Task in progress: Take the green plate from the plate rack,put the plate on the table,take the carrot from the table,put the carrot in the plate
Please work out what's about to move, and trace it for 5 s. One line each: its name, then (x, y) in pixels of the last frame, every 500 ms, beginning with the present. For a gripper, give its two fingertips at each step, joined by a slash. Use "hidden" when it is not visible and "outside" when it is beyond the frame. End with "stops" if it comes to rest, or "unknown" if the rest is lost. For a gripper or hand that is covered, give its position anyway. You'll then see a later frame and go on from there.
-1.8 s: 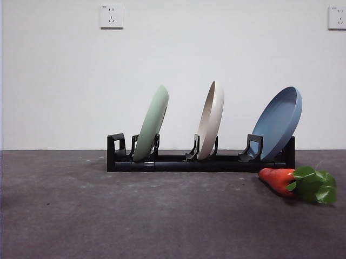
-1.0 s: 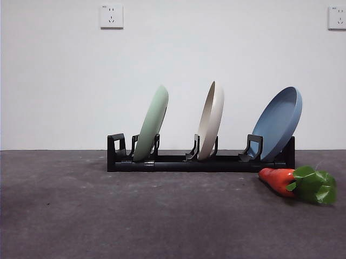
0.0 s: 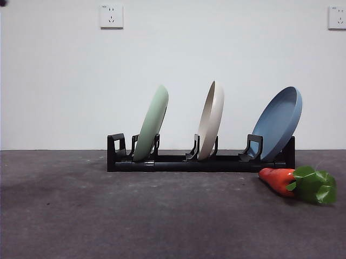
green plate: (151, 124) (151, 124) (151, 124) (152, 122) (157, 104) (143, 40) (140, 110) (153, 174) (155, 188) stops
carrot with green leaves: (298, 184) (298, 184) (298, 184) (298, 184) (298, 184) (298, 184) (298, 184) (298, 184) (298, 184) (298, 184) (294, 178)
black plate rack: (201, 156) (201, 156) (201, 156) (203, 156) (209, 156) stops
white plate: (210, 121) (210, 121) (210, 121) (212, 121) (218, 121) stops
blue plate: (276, 124) (276, 124) (276, 124) (278, 124) (284, 124) stops
left gripper: outside (116, 42)/(147, 24) (147, 81)/(158, 70) (170, 109)/(167, 104) (167, 86)/(165, 82) outside (159, 118)/(155, 111) (159, 185)/(156, 177) (182, 192)/(161, 169) outside outside
right gripper: outside outside outside outside outside outside outside outside outside (281, 128)/(334, 146) (253, 184)/(308, 177)

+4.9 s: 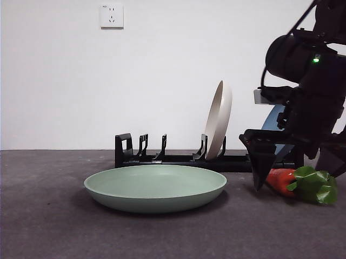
carrot with green leaves: (299, 184) (256, 136) (211, 152) (186, 178) (178, 182) stops
right gripper: (257, 190)/(314, 183) (225, 140)/(261, 134) (184, 157)/(211, 152) (157, 188)/(185, 181) (137, 166)/(195, 167) (175, 71)/(238, 102) outside outside outside outside outside

